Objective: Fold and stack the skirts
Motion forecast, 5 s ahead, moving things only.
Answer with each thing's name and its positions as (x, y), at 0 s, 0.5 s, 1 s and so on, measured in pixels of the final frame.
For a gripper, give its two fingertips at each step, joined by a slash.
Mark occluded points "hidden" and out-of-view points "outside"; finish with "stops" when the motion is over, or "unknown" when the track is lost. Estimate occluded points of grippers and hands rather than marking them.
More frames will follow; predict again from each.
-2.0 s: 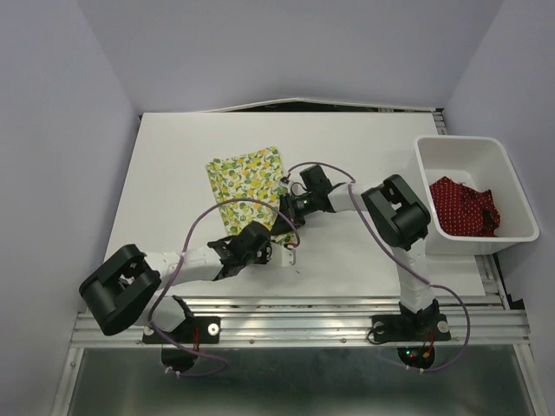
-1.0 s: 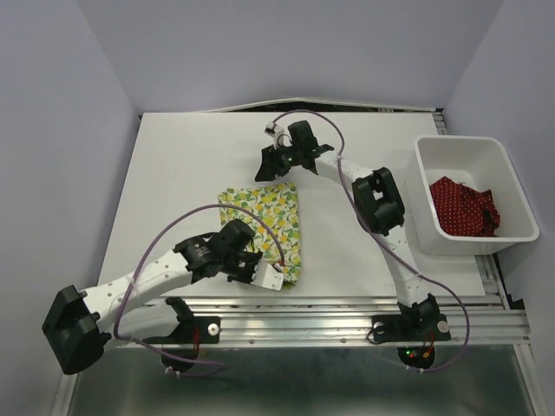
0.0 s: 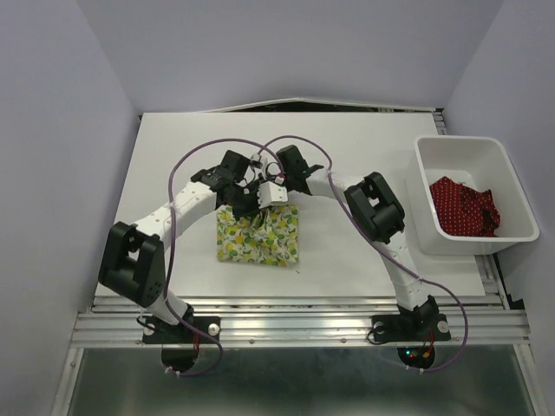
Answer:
lemon-print skirt: (258, 234) (257, 230) (256, 229) (256, 228) (256, 228) (254, 227) (252, 225) (252, 224) (256, 223) stops
robot's left gripper: (257, 214)/(257, 214) (258, 203)/(258, 203) (253, 206)/(254, 211) (239, 179)/(247, 188) (240, 202)/(246, 206) (237, 209)/(243, 210) (236, 211)/(239, 212) (229, 211)/(236, 212) (228, 209)/(237, 211) (231, 210)/(236, 211) (231, 211)/(231, 211)
robot's right gripper: (251, 213)/(253, 209) (251, 214)/(253, 209) (248, 201)/(257, 193) (277, 163)/(293, 160) (287, 208)/(297, 201) (264, 236)/(277, 221) (274, 222)/(277, 219) (272, 219)/(272, 219) (278, 217)/(279, 217) (281, 218)/(281, 218) (282, 217)/(286, 217)

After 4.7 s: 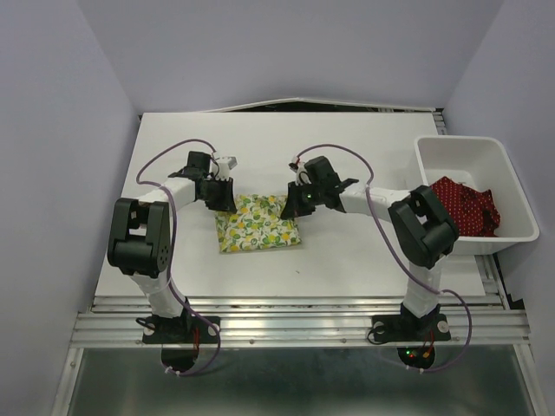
lemon-print skirt: (257, 223) (257, 223) (257, 223) (257, 223) (257, 223) (256, 223) (250, 222) (239, 219) (231, 215) (239, 214) (242, 208)
robot's left gripper: (235, 210)/(236, 210) (229, 213)/(229, 213) (229, 216)/(229, 216) (229, 215)/(229, 215) (228, 215)/(228, 215) (226, 214)/(229, 215) (211, 189)/(229, 192) (214, 200)/(234, 203) (206, 198)/(228, 200) (223, 204)/(242, 207) (237, 217)/(253, 220)
robot's right gripper: (282, 217)/(282, 217) (281, 217)/(291, 218) (284, 214)/(296, 215) (287, 223)/(295, 224) (291, 232)/(291, 232) (286, 226)/(299, 227) (267, 201)/(276, 198) (266, 217)/(277, 214) (241, 201)/(254, 203) (259, 178)/(280, 185) (296, 163)/(315, 173)

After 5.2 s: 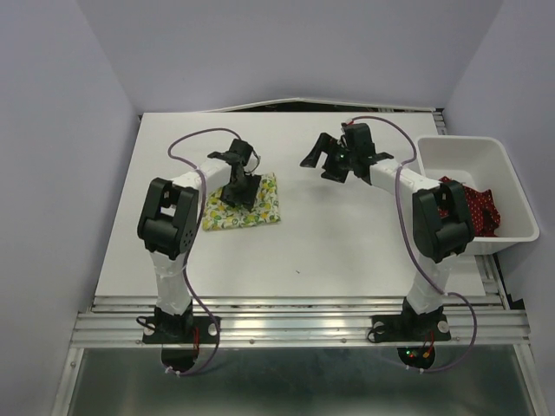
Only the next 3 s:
lemon-print skirt: (241, 203) (192, 218) (160, 235) (147, 247) stops
robot's left gripper: (234, 206)/(249, 210) (176, 215)/(194, 220) (148, 245)/(168, 249) (132, 254)/(154, 259) (144, 158)/(173, 172) (199, 136)/(226, 146) unknown
robot's right gripper: (301, 164)/(320, 175) (302, 167)/(321, 177) (303, 171)/(323, 179) (304, 171)/(324, 180) (306, 165)/(327, 168) (324, 188)/(348, 184) unknown

